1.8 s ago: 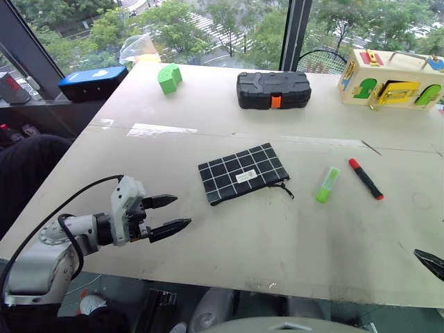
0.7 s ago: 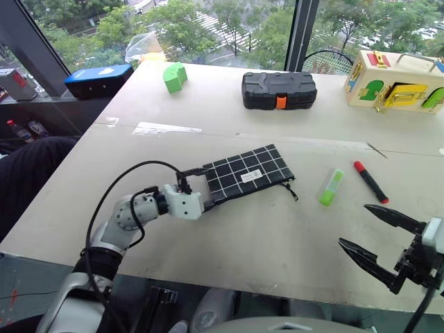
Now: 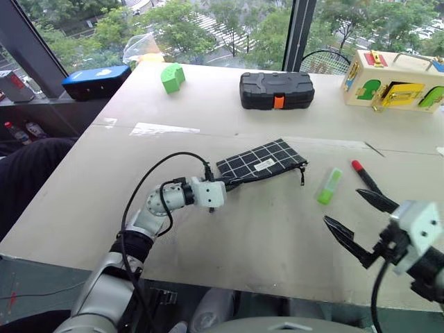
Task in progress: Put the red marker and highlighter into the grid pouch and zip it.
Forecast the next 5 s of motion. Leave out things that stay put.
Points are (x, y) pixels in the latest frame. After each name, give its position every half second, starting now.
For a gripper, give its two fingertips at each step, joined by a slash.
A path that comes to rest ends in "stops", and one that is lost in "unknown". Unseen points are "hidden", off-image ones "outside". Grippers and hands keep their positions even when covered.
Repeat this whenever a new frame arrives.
black grid zipper pouch: (262, 162) (268, 157) (271, 156) (271, 161) (272, 165) (275, 162) (284, 163) (279, 159) (273, 155) stops
green highlighter: (330, 186) (326, 185) (323, 184) (321, 183) (321, 183) hidden (321, 183) (321, 183) hidden hidden (321, 183)
red-capped black marker: (369, 180) hidden hidden hidden (360, 176) stops
left gripper: (239, 178)/(241, 183) (245, 167)/(247, 171) (247, 159)/(249, 163) (245, 159)/(247, 163) (245, 159)/(247, 162) (249, 157)/(251, 161) (256, 161)/(259, 165) (253, 160)/(256, 164) (249, 157)/(251, 162) stops
right gripper: (323, 217)/(356, 189) (313, 184)/(333, 169) (309, 164)/(318, 158) (307, 170)/(311, 167) (294, 178)/(298, 175) (276, 174)/(279, 171) (252, 178)/(255, 175) (259, 177)/(268, 170) (270, 180)/(283, 167) (269, 175)/(283, 160) (268, 170)/(282, 152)

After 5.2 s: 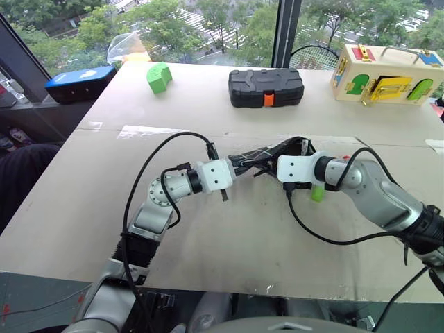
black grid zipper pouch: (273, 154) (268, 151) (267, 147) (271, 148) (282, 163) (285, 170) (273, 155) (278, 154) (290, 157) (295, 155) (301, 160)
green highlighter: (321, 183) (326, 185) (325, 185) (341, 185) (314, 174) hidden (279, 148) (286, 152) (296, 159) (300, 155) (305, 160)
red-capped black marker: (360, 176) hidden (364, 178) (364, 178) hidden (368, 180) (368, 179) (371, 182) (375, 187) (361, 188) (345, 184)
left gripper: (250, 160)/(252, 165) (238, 154)/(240, 158) (237, 148)/(239, 152) (241, 151)/(243, 155) (252, 160)/(254, 164) (254, 170)/(256, 175) (244, 160)/(246, 164) (249, 159)/(251, 164) (259, 164)/(262, 168) (264, 158)/(266, 162) (267, 160)/(269, 164)
right gripper: (267, 169)/(282, 149) (293, 166)/(318, 141) (310, 182)/(337, 179) (335, 194)/(346, 190) (313, 182)/(323, 171) (279, 179)/(288, 169) (332, 173)/(353, 162) (352, 178)/(373, 170) (366, 186)/(377, 180) (352, 190)/(362, 182) (333, 187)/(343, 177)

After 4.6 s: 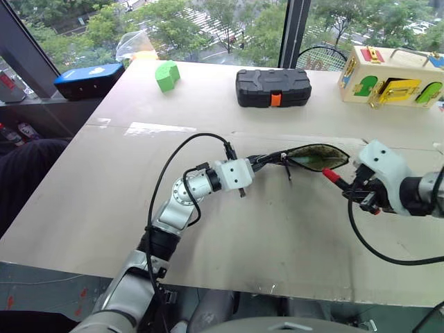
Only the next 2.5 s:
red-capped black marker: (351, 191) (344, 182) (336, 174) (326, 165) hidden hidden
right gripper: (343, 194)/(352, 186) (330, 186)/(341, 175) (318, 178)/(330, 163) (297, 188)/(309, 171) (279, 180)/(287, 172) (324, 165)/(326, 162)

